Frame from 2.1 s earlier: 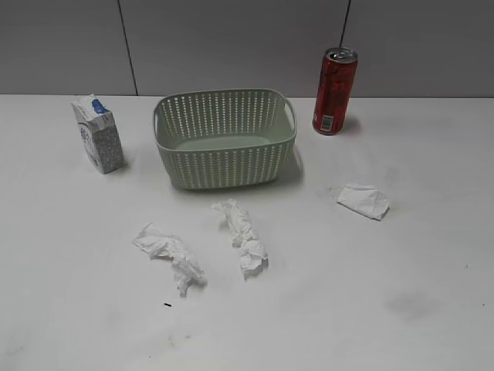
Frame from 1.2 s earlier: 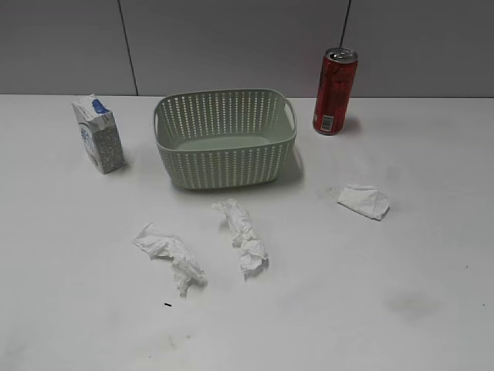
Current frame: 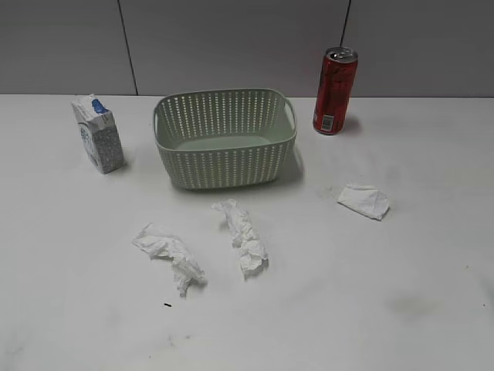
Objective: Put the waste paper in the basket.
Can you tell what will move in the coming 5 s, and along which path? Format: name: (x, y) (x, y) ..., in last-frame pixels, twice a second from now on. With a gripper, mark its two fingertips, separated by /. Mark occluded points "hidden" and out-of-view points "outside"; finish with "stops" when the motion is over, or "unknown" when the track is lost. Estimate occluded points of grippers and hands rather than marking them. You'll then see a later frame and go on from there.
folded white tissue: (364, 201) (364, 201) (365, 202) (359, 187) (345, 148) (308, 145) (266, 148) (242, 149) stops
robot's left gripper: outside outside outside outside outside outside outside outside outside (105, 167)/(134, 190) (163, 236)/(189, 266)
robot's right gripper: outside (407, 178)/(450, 169) (344, 195)/(378, 184) (355, 212)/(372, 202) (344, 157)/(344, 157) (250, 53)/(250, 53) (231, 120)/(262, 105) (279, 116)/(312, 102) (439, 102)/(481, 99) outside outside

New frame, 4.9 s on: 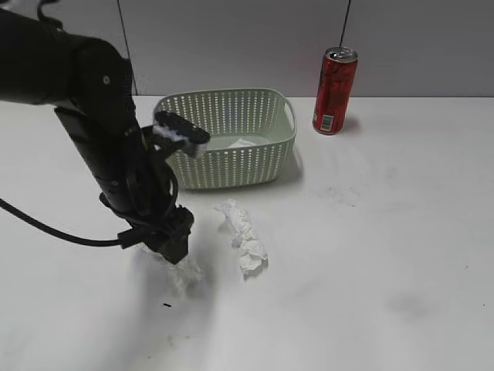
crumpled white tissue: (170, 254) (162, 257) (156, 256) (163, 226) hidden hidden hidden hidden (211, 149) (211, 149) hidden
robot's left gripper: (156, 234)/(182, 264) (171, 240)/(196, 270) (176, 255)/(187, 269) (203, 167)/(205, 169) (265, 43)/(267, 45) (242, 106)/(258, 123) (177, 59)/(211, 85) outside/(29, 73) outside outside outside
robot's right gripper: outside outside outside outside outside outside outside outside (434, 177)/(481, 174) (265, 198)/(305, 186) (217, 233)/(252, 215)

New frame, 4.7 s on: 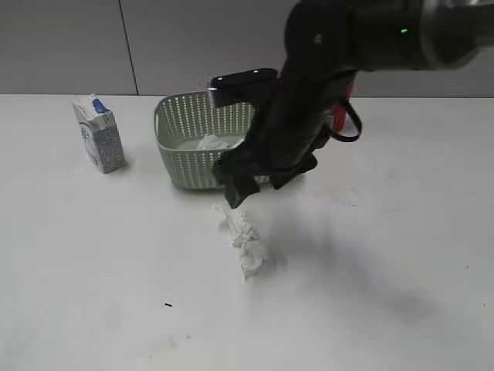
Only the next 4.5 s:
twisted white tissue: (244, 237) (245, 239) (245, 227) (207, 79) (211, 109) (217, 138) stops
robot's right gripper: (224, 204)/(263, 189) (224, 247)/(257, 228) (235, 221)/(237, 220) (201, 52)/(203, 51) (220, 116)/(252, 100) (305, 81)/(348, 70) (415, 59)/(461, 55) outside outside outside

